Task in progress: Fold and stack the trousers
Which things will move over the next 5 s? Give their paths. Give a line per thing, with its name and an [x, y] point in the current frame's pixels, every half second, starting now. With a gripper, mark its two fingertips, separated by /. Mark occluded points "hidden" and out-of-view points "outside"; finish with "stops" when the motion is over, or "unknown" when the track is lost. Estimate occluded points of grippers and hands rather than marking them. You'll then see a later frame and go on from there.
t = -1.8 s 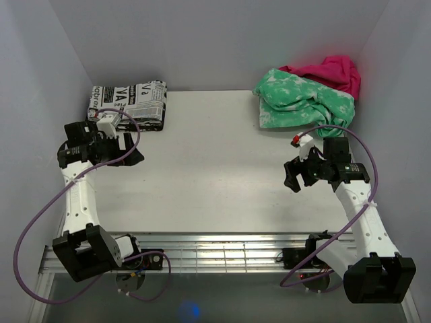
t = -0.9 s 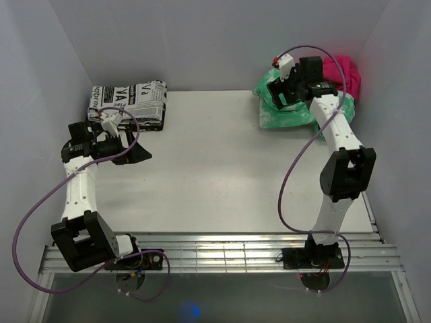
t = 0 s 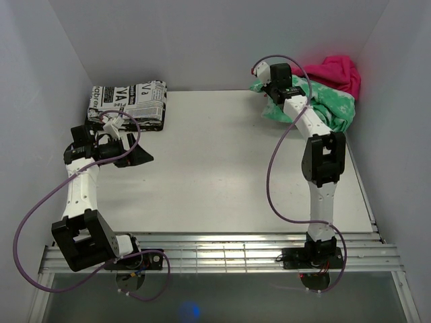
green tie-dye trousers: [306, 102] [303, 100] [311, 89] [315, 78] [270, 113] [251, 134] [248, 144] [245, 154] [243, 162] [245, 165] [247, 169]
robot's left gripper: [140, 158]/[153, 157] [141, 159]/[154, 157] [142, 157]/[154, 155] [138, 141]/[151, 143] [133, 128]/[149, 134] [132, 135]/[149, 143] [136, 143]/[151, 149] [136, 142]/[150, 147] [135, 141]/[150, 145] [135, 140]/[150, 144] [141, 155]/[154, 163]
robot's right gripper: [281, 93]/[283, 92] [327, 57]/[327, 57] outside outside [250, 32]/[251, 31] [198, 141]/[208, 128] [311, 107]/[328, 106] [309, 125]/[322, 137] [296, 130]/[306, 141] [301, 115]/[302, 115] [311, 123]/[311, 124]

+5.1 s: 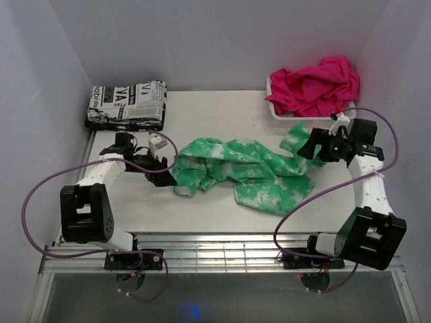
green tie-dye trousers: [247, 170] [247, 169] [243, 167] [230, 163] [220, 156] [222, 144] [226, 158] [205, 173] [210, 175] stops
robot's left gripper: [169, 174]/[177, 183] [181, 175]/[182, 176] [165, 160]/[165, 160] [142, 149]/[142, 149] [125, 140]/[125, 140] [120, 106]/[120, 106] [131, 179]/[132, 180] [132, 170]/[142, 185] [130, 168]/[143, 174] [129, 177]/[143, 181] [128, 179]/[142, 182]
robot's right gripper: [298, 153]/[315, 154] [291, 204]/[300, 192] [279, 220]/[282, 206] [285, 189]/[285, 189] [310, 173]/[310, 173] [320, 129]/[320, 129] [310, 200]/[311, 188] [308, 171]/[319, 149] [316, 155]/[330, 145] [299, 185]/[311, 177] [337, 152]/[337, 152]

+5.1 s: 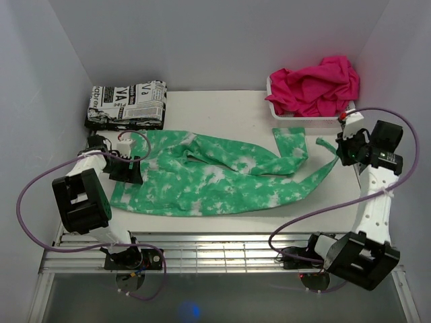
green tie-dye trousers: [210, 176] [219, 180] [219, 180] [219, 180] [219, 180] [219, 180] [221, 181] stops
robot's left gripper: [128, 179]/[142, 182] [124, 180]/[138, 181] [121, 171]/[135, 171] [122, 174]/[136, 173] [121, 175]/[135, 174] [120, 172]/[134, 170] [115, 161]/[130, 160] [121, 155]/[121, 155] [116, 161]/[127, 160] [138, 147]/[153, 147] [133, 149]/[133, 149]
robot's right gripper: [337, 152]/[337, 152] [361, 185]/[385, 183] [332, 163]/[346, 159] [309, 153]/[321, 158] [303, 146]/[311, 155] [299, 140]/[307, 149] [309, 143]/[309, 143] [341, 134]/[341, 134] [345, 153]/[345, 153] [336, 148]/[336, 148] [340, 144]/[340, 144]

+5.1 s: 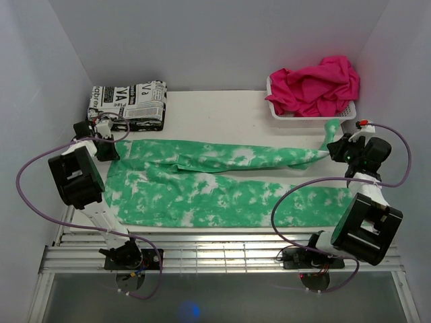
robot's left gripper: [118, 158]/[118, 158] [118, 159]/[118, 159] [117, 160]/[117, 160] [117, 160]/[117, 160] [115, 161]/[115, 161] [104, 164]/[117, 162] [165, 157]/[168, 163] [179, 184]/[179, 185] [166, 140]/[172, 150] [128, 176]/[134, 179] [126, 181]/[131, 181]
robot's right gripper: [330, 144]/[330, 144] [332, 160]/[345, 167] [332, 142]/[339, 143] [324, 146]/[327, 146] [337, 150]/[342, 150] [334, 156]/[340, 156] [305, 150]/[309, 149] [287, 156]/[290, 155] [297, 150]/[300, 148] [306, 185]/[307, 183] [302, 193]/[303, 191]

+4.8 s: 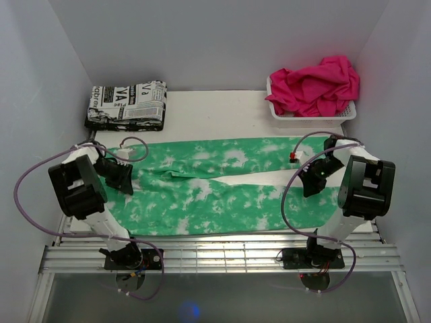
green tie-dye trousers: [217, 187] [218, 176] [218, 176] [218, 176] [218, 176] [218, 176] [218, 176] [218, 176] [218, 175] [218, 168] [218, 158]
robot's left gripper: [127, 191]/[133, 192] [124, 174]/[130, 175] [110, 128]/[120, 131] [101, 130]/[113, 128] [100, 139]/[112, 137] [97, 140]/[110, 138] [98, 141]/[110, 137] [103, 135]/[113, 132] [113, 136]/[113, 136] [110, 132]/[110, 132] [97, 122]/[97, 122]
robot's right gripper: [304, 196]/[305, 194] [299, 185]/[301, 183] [331, 124]/[336, 122] [336, 138]/[343, 140] [331, 136]/[339, 137] [329, 134]/[338, 135] [333, 137]/[333, 137] [332, 134]/[332, 134] [331, 131]/[331, 131] [349, 99]/[349, 99] [357, 79]/[357, 79]

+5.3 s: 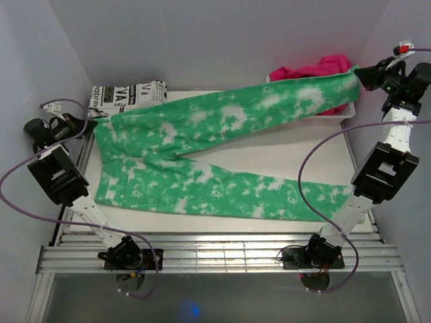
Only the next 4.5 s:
green tie-dye trousers: [218, 152] [218, 158] [218, 167] [219, 180] [218, 186] stops
robot's left gripper: [96, 122]/[96, 122] [92, 123]/[92, 123] [85, 139]/[85, 139] [75, 158]/[75, 158] [55, 164]/[65, 164] [74, 135]/[79, 133] [97, 98]/[94, 91] [122, 92]/[119, 86] [135, 91]/[131, 81] [125, 76]/[122, 64]
robot's right gripper: [357, 70]/[357, 70] [349, 85]/[349, 85] [366, 115]/[366, 115] [369, 141]/[370, 141] [385, 150]/[393, 149] [340, 130]/[340, 133] [327, 86]/[324, 92] [310, 80]/[323, 80] [301, 115]/[317, 105] [293, 136]/[304, 122]

